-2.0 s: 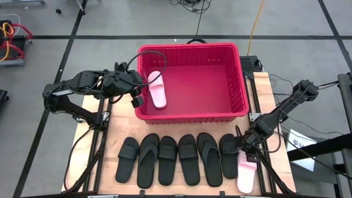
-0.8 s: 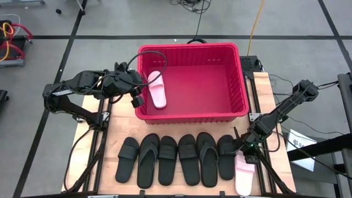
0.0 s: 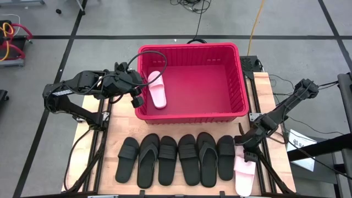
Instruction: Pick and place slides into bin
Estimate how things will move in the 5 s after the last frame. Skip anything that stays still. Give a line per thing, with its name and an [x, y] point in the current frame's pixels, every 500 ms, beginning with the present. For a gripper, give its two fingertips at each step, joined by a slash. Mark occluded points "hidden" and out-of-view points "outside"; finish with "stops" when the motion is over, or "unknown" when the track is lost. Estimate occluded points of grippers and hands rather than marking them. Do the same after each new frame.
pink slide: [244, 171] [243, 172] [236, 173] [217, 147] [205, 121] [200, 112] [197, 107] [194, 103] [191, 100] [188, 97] [180, 84]
robot's left gripper: [145, 79]/[147, 84] [145, 79]/[147, 84] [145, 79]/[147, 84] [145, 79]/[147, 84] [159, 84]/[159, 90] [182, 88]/[182, 93] [193, 95]/[193, 101] [195, 96]/[195, 102] [197, 97]/[197, 98] [195, 90]/[195, 91] [186, 72]/[186, 72]
robot's right gripper: [247, 164]/[247, 164] [245, 164]/[245, 164] [243, 164]/[243, 164] [233, 147]/[233, 147] [220, 118]/[220, 118] [216, 113]/[216, 113] [211, 107]/[211, 107] [210, 106]/[210, 106] [210, 106]/[210, 106] [210, 105]/[211, 103] [211, 99]/[213, 92]

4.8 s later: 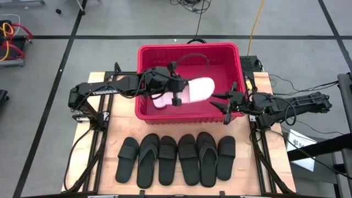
pink slide: [184, 92] [174, 72] [173, 76] [173, 79] [173, 81] [173, 83] stops
robot's left gripper: [191, 81]/[191, 81] [173, 61]/[173, 61] [167, 66]/[167, 66] [167, 74]/[167, 74] [166, 76]/[167, 76] [167, 77]/[167, 77] [166, 78]/[170, 79] [167, 80]/[171, 81] [161, 69]/[166, 71] [157, 72]/[161, 76] [157, 86]/[161, 90]
robot's right gripper: [211, 101]/[212, 95] [211, 99]/[213, 91] [211, 99]/[213, 91] [211, 100]/[213, 92] [211, 100]/[213, 92] [211, 100]/[213, 92] [211, 100]/[213, 92] [211, 100]/[213, 92] [212, 102]/[215, 93] [220, 116]/[221, 107] [231, 141]/[227, 132]

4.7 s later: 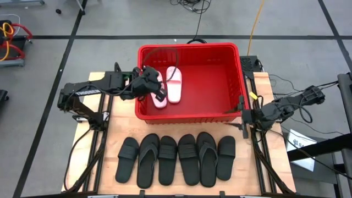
black slide: [225, 158] [225, 158] [225, 158] [225, 158] [225, 158] [226, 155] [227, 149] [226, 145] [224, 144] [223, 143] [221, 146]
robot's left gripper: [157, 78]/[162, 81] [158, 89]/[161, 94] [156, 98]/[159, 103] stops
robot's right gripper: [224, 124]/[223, 115] [235, 152]/[230, 145] [235, 164]/[230, 157] [229, 160]/[226, 153] [227, 158]/[223, 151] [228, 159]/[224, 152] [228, 147]/[225, 140] [226, 141]/[225, 137] [223, 137]/[223, 136] [222, 136]/[222, 136] [220, 137]/[220, 137]

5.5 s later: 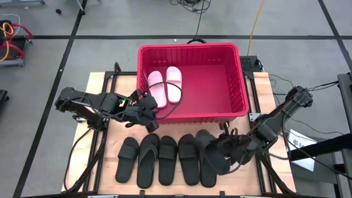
black slide: [212, 152] [198, 124] [193, 95] [194, 86] [195, 86] [194, 87] stops
robot's left gripper: [157, 106]/[159, 111] [157, 109]/[159, 115] [157, 109]/[159, 114] [157, 107]/[159, 113] [157, 106]/[160, 111] [157, 103]/[160, 108] [157, 100]/[160, 105] [157, 100]/[160, 104] [157, 100]/[160, 104] [155, 100]/[158, 105] [137, 110]/[140, 115]
robot's right gripper: [210, 141]/[210, 141] [196, 119]/[196, 119] [194, 84]/[194, 84] [196, 77]/[196, 77] [195, 78]/[195, 78] [193, 80]/[193, 80] [191, 80]/[191, 80] [190, 80]/[190, 78] [189, 80]/[189, 75] [193, 76]/[195, 70] [204, 89]/[206, 83]

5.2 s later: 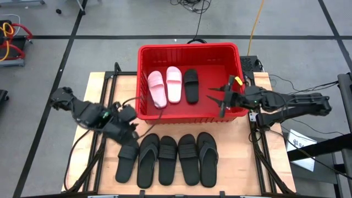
black slide: [127, 160] [127, 160] [127, 160] [127, 160] [127, 160] [127, 160] [127, 160] [128, 154] [127, 152] stops
robot's left gripper: [136, 119]/[139, 124] [125, 139]/[128, 144] [120, 158]/[121, 163] [120, 158]/[121, 163] [122, 156]/[122, 161] [124, 155]/[124, 161] [125, 155]/[125, 160] [125, 148]/[125, 153] [124, 144]/[126, 149] [124, 142]/[126, 147] [125, 143]/[125, 143]
robot's right gripper: [207, 96]/[209, 90] [210, 109]/[210, 103] stops

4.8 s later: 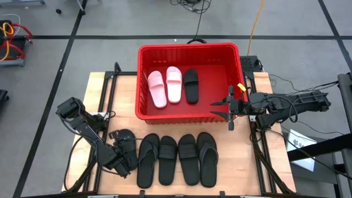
black slide: [127, 150] [127, 151] [129, 157] [140, 156] [149, 137] [157, 103] [170, 80] [186, 75] [201, 70] [207, 74] [209, 80]
robot's left gripper: [125, 143]/[125, 144] [123, 144]/[123, 144] [125, 147]/[125, 147] [136, 146]/[136, 146] [147, 125]/[147, 125] [150, 91]/[150, 91] [165, 58]/[165, 58] [186, 56]/[186, 56] [200, 58]/[200, 58] [205, 70]/[205, 70] [207, 72]/[207, 72]
robot's right gripper: [211, 111]/[211, 105] [211, 111]/[211, 105] [211, 111]/[211, 105] [211, 111]/[211, 105] [211, 111]/[211, 105] [211, 109]/[211, 103] [213, 91]/[215, 86] [215, 75]/[218, 70] [228, 66]/[233, 61] [232, 65]/[237, 60] [231, 65]/[236, 60]

